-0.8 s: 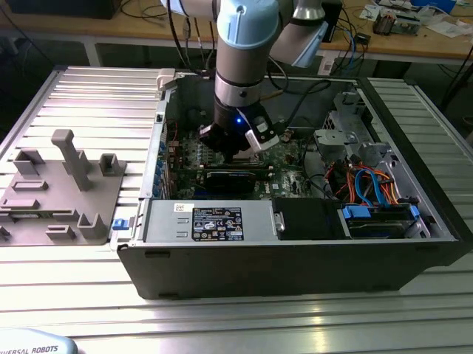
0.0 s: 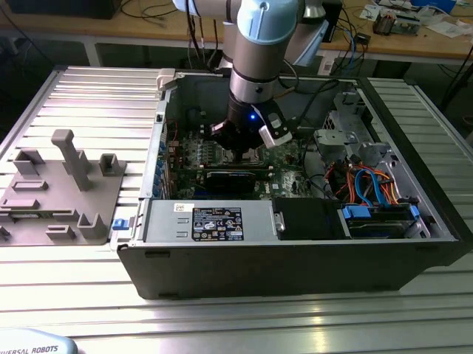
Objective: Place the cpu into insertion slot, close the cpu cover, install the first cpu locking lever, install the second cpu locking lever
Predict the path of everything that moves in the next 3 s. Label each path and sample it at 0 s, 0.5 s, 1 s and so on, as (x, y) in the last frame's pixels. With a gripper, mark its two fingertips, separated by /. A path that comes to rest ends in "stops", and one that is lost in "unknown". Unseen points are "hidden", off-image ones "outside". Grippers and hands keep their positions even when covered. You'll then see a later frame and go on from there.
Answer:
black robot gripper: (236, 161)/(239, 161) (239, 159)/(242, 159) (241, 156)/(244, 156) (242, 154)/(245, 154) (242, 152)/(245, 152) (243, 149)/(246, 149) (243, 145)/(246, 145)

